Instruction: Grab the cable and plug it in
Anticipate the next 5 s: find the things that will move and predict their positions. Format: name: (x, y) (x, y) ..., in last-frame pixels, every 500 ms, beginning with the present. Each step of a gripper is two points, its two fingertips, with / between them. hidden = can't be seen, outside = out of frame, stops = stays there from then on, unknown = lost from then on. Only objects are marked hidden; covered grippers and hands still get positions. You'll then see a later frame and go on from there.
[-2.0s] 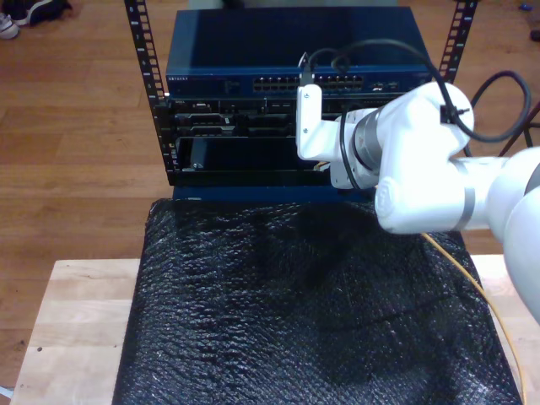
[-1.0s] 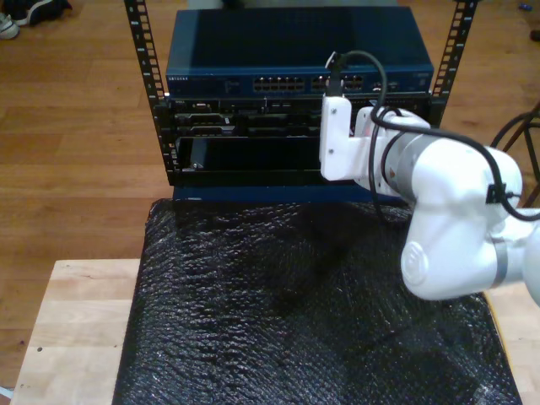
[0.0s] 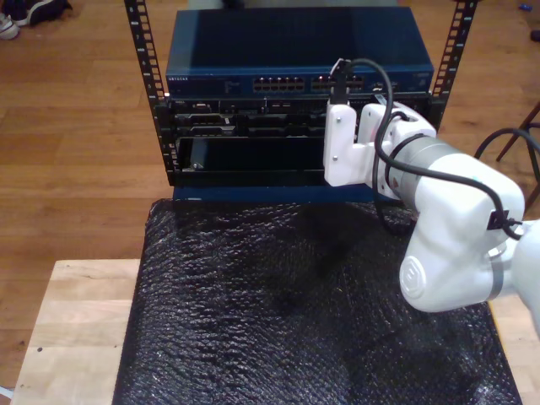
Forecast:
yellow ethernet cable: (464, 249) (466, 237) (466, 229) (465, 236) (460, 232) (456, 232) (453, 232) (450, 227) stops
robot's right gripper: (357, 127)/(357, 120) (366, 102)/(367, 96) (376, 92)/(377, 86) (385, 102)/(386, 97) (377, 100)/(378, 95) (377, 98)/(378, 93) (370, 103)/(371, 98) (365, 95)/(366, 91) stops

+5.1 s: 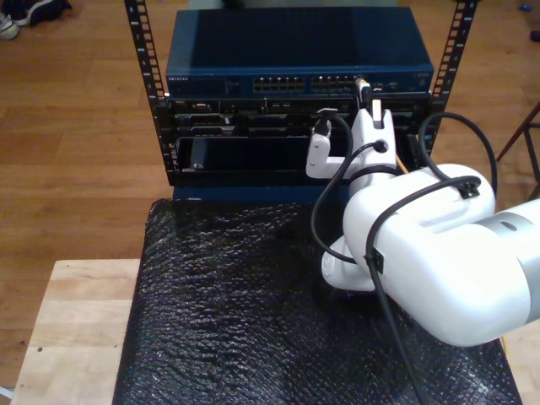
yellow ethernet cable: (449, 227) (449, 226) (449, 226) (448, 225) (448, 226) (447, 225) (446, 224) (447, 224) (453, 219) (466, 180) (450, 168)
robot's right gripper: (366, 97)/(367, 92) (367, 95)/(368, 91) (366, 95)/(367, 91) (365, 94)/(366, 90) (365, 96)/(367, 92) (365, 94)/(366, 90) (362, 91)/(363, 87) (364, 95)/(366, 87) (371, 122)/(373, 107) (408, 126)/(413, 93) (502, 159)/(507, 113)

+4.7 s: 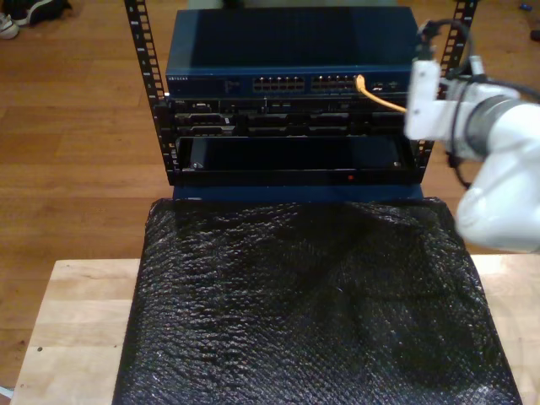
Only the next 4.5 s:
yellow ethernet cable: (472, 156) (435, 176) (434, 178) (434, 180) stops
robot's right gripper: (453, 129)/(459, 89) (537, 178)/outside outside outside outside outside outside outside stops

